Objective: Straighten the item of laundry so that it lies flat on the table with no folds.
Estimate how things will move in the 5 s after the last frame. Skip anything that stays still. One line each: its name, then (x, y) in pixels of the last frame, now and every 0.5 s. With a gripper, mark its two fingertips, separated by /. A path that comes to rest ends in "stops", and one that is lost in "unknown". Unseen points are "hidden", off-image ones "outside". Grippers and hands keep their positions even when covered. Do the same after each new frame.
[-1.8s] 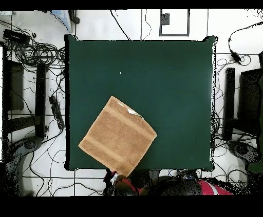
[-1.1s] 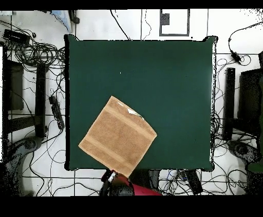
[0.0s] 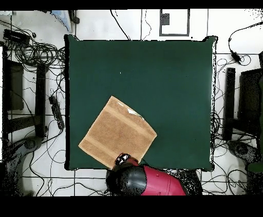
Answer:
gripper: (129, 158)/(137, 164) (140, 143)/(147, 148) (144, 138)/(151, 143) (145, 134)/(152, 139) (146, 126)/(153, 130) (148, 118)/(155, 121) (148, 116)/(155, 120) (146, 117)/(153, 120) (143, 122)/(149, 125) (141, 123)/(148, 127) (138, 126)/(145, 129)

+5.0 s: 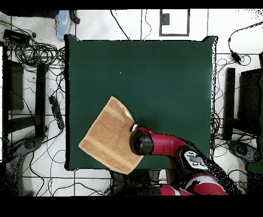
gripper: (137, 127)/(143, 130) (129, 132)/(136, 135) (135, 129)/(142, 132) (153, 126)/(160, 130) (161, 118)/(169, 121) (157, 115)/(165, 118) (147, 114)/(156, 117) (128, 119)/(136, 121) (115, 129)/(123, 130) (116, 133)/(123, 134) (117, 133)/(124, 134)

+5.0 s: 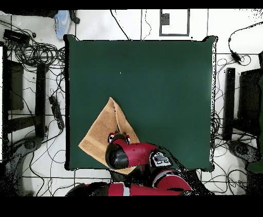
tan towel: (113, 140) (113, 140) (114, 140) (115, 141) (121, 140) (124, 138) (125, 138) (127, 137) stops
gripper: (118, 133)/(124, 134) (123, 134)/(123, 134) (124, 134)/(124, 134) (135, 140)/(135, 140) (145, 144)/(145, 144) (149, 143)/(149, 143) (149, 141)/(149, 141) (145, 136)/(153, 138) (146, 130)/(154, 132) (145, 130)/(153, 132) (140, 130)/(140, 130)

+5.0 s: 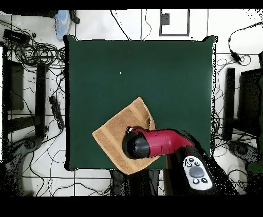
tan towel: (127, 137) (127, 137) (127, 137) (128, 137) (130, 137) (132, 137) stops
gripper: (140, 130)/(140, 130) (135, 132)/(135, 132) (136, 134)/(136, 134) (145, 134)/(145, 134) (152, 132)/(152, 132) (154, 129)/(154, 129) (165, 129)/(165, 129) (169, 127)/(169, 127) (166, 125)/(166, 125) (159, 127)/(159, 127) (159, 126)/(159, 126)

